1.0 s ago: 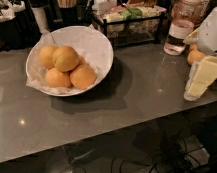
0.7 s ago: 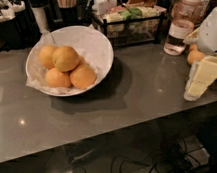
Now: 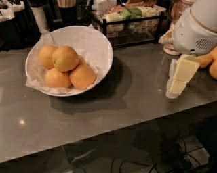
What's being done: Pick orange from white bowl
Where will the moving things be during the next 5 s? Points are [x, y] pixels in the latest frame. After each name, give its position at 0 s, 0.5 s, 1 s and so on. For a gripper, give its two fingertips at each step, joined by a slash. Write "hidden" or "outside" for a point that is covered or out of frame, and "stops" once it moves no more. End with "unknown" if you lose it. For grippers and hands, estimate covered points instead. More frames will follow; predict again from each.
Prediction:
robot gripper: [172, 96]/[160, 42] [151, 95]/[133, 42] [132, 91]/[111, 37] [109, 88]/[92, 33] [84, 85]/[68, 36] [65, 85]/[57, 38] [61, 83]/[56, 37] [64, 80]/[59, 34] [67, 76]/[62, 31] [71, 76]/[64, 33] [68, 77]/[61, 35]

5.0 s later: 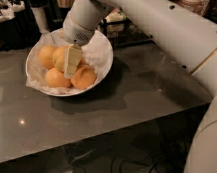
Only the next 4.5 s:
large orange: [65, 58] [65, 58] [66, 58] [66, 58] [64, 57] [57, 44] [54, 31] [57, 33] [65, 40] [71, 50]
robot gripper: [68, 77]/[61, 35] [67, 75]/[61, 39] [66, 73]/[61, 42] [65, 71]/[61, 45] [63, 70]/[59, 44] [57, 60]/[50, 30] [54, 51]/[43, 16] [56, 58]/[43, 15] [64, 67]/[48, 19] [70, 75]/[55, 30]

